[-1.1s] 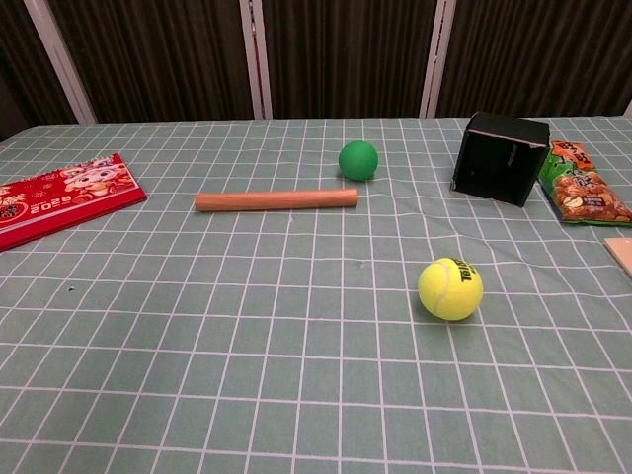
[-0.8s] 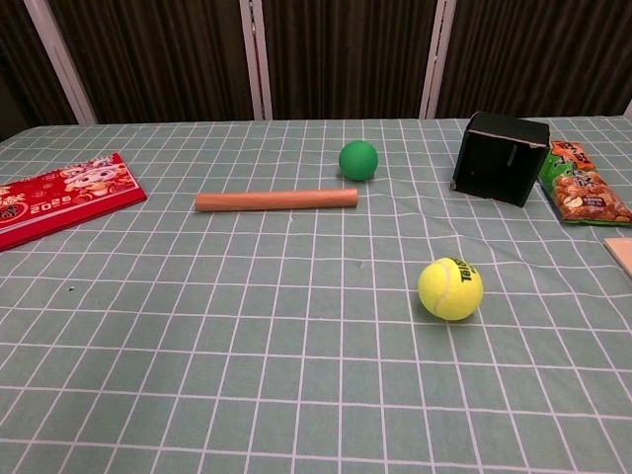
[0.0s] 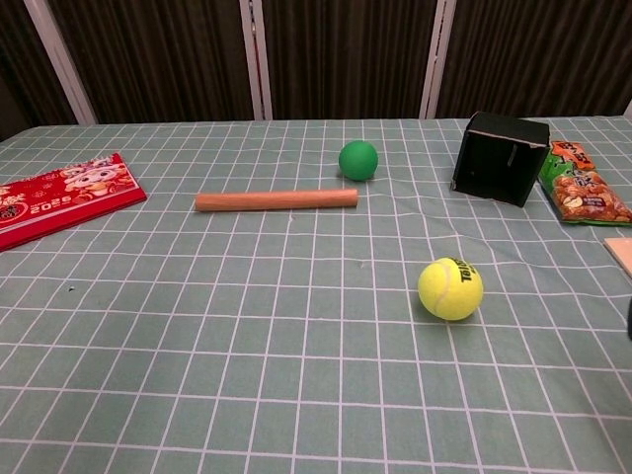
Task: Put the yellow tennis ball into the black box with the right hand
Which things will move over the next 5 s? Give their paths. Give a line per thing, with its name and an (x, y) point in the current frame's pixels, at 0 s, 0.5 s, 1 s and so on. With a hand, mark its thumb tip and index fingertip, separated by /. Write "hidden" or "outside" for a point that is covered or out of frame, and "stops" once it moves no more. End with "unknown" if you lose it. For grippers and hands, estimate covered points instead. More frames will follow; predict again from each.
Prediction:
yellow tennis ball: (450, 288) (450, 288) (450, 288) (450, 288) (446, 276) (466, 261) (471, 251) (494, 240) (510, 229) (518, 223) (521, 215)
right robot hand: (630, 341)/(630, 337) (564, 371)/(539, 373) (483, 378)/(462, 380) (421, 358)/(404, 362) (406, 326)/(392, 332) (418, 295)/(395, 290) (433, 282)/(410, 276) (474, 271)/(449, 266) (510, 263)/(486, 258) (530, 241)/(505, 239) (529, 243)/(504, 240)

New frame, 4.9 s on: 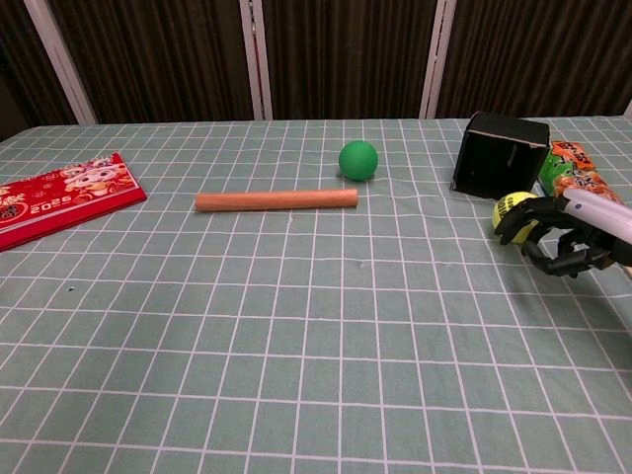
yellow tennis ball: (519, 217) (528, 206) (536, 198) (541, 193) (539, 192) (524, 188) (524, 188) (508, 173) (489, 159) (494, 162) (495, 164)
right robot hand: (527, 245)/(503, 242) (534, 234)/(511, 231) (545, 225)/(523, 222) (560, 219)/(538, 217) (584, 220)/(559, 218) (558, 216)/(539, 216) (536, 200)/(516, 201) (522, 206)/(497, 191) (511, 210)/(478, 171) (527, 208)/(489, 167) (615, 191)/(570, 146)
left robot hand: outside outside outside (0, 228)/(10, 199) (0, 230)/(15, 201) (0, 231)/(19, 202) (0, 232)/(19, 203) (0, 235)/(19, 206) (0, 239)/(22, 212) (0, 236)/(19, 208) (0, 226)/(13, 196)

